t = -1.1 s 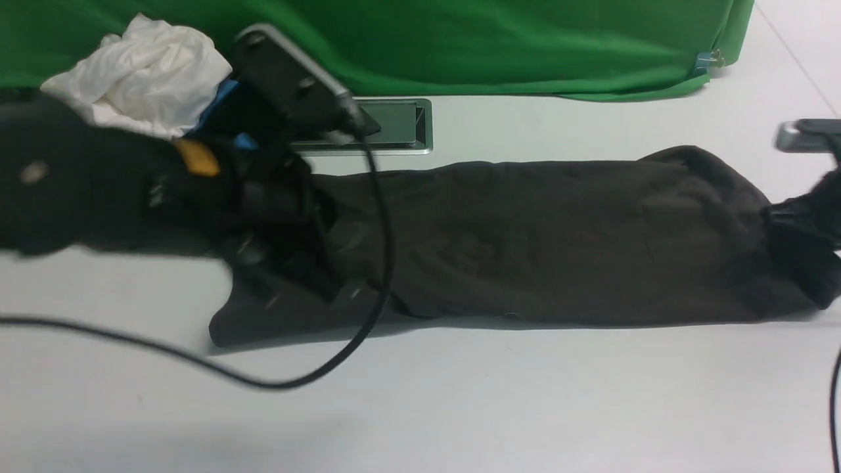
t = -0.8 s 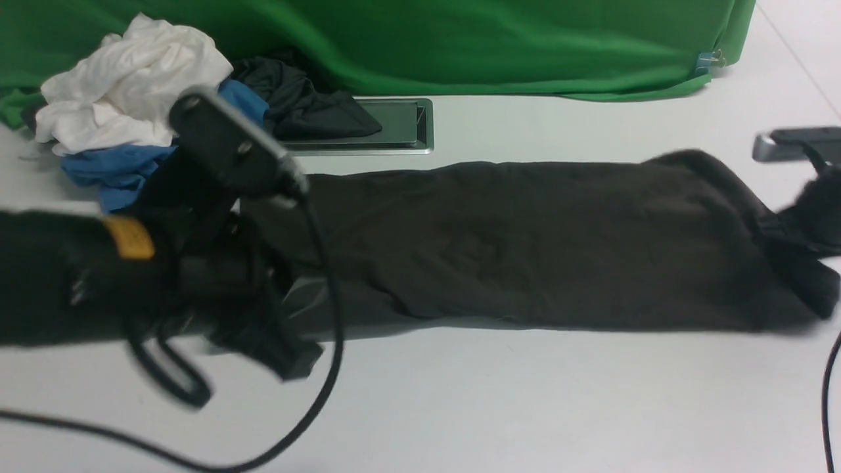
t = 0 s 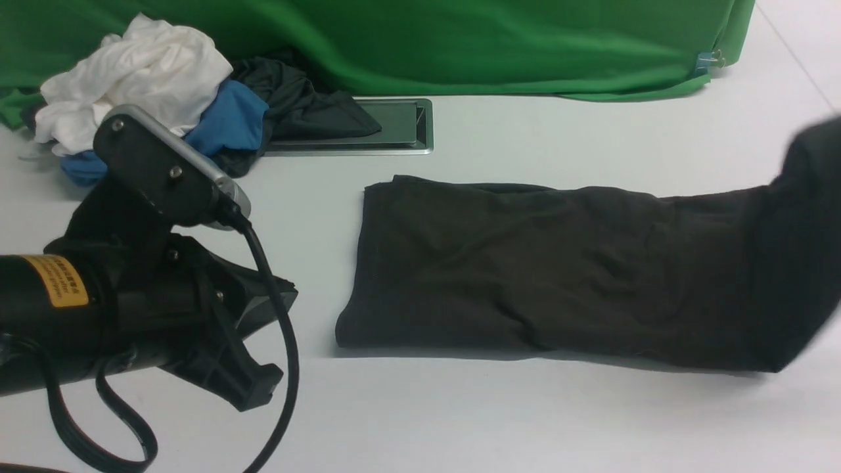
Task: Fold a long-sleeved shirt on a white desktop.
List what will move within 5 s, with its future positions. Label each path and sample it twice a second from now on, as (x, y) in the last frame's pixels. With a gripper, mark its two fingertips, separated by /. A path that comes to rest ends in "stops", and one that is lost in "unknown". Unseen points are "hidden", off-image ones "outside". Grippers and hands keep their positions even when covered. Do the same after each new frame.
dark gray long-sleeved shirt: (602, 267) (548, 255) (513, 254) (496, 262) (490, 265) (494, 262) (502, 256) stops
robot's left gripper: (278, 296)/(280, 298) (276, 296)/(278, 298) (271, 299)/(273, 301) (271, 300)/(273, 302) (270, 301)/(271, 303) (267, 276)/(269, 278) (240, 237)/(243, 239) (115, 286)/(118, 288) (132, 333)/(135, 335) (140, 344)/(143, 346) (140, 344)/(143, 346)
robot's right gripper: outside (569, 64)/(576, 66) (420, 126)/(428, 128) (369, 161)/(397, 169) (611, 177)/(640, 171) (586, 206)/(610, 205) (625, 139)/(640, 138) (778, 236)/(781, 236) outside outside outside

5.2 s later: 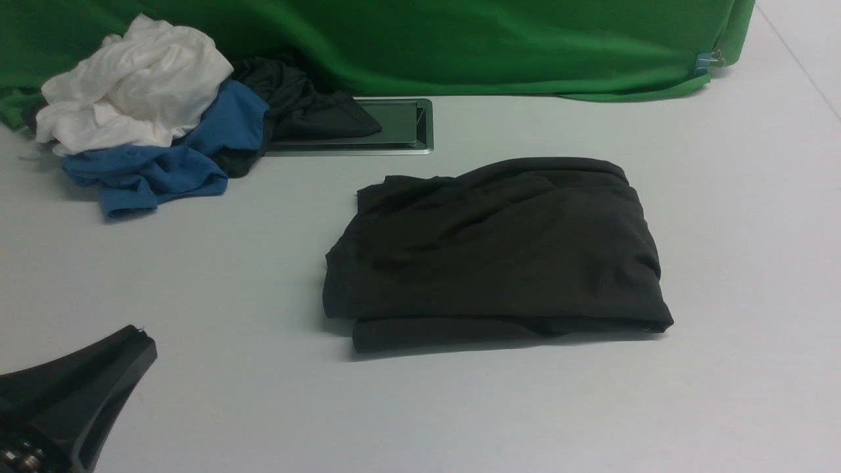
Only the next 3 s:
robot's left gripper: (140, 344)/(143, 346) (140, 344)/(143, 346) (140, 344)/(143, 346) (6, 332)/(9, 333) (52, 398)/(55, 398) stops

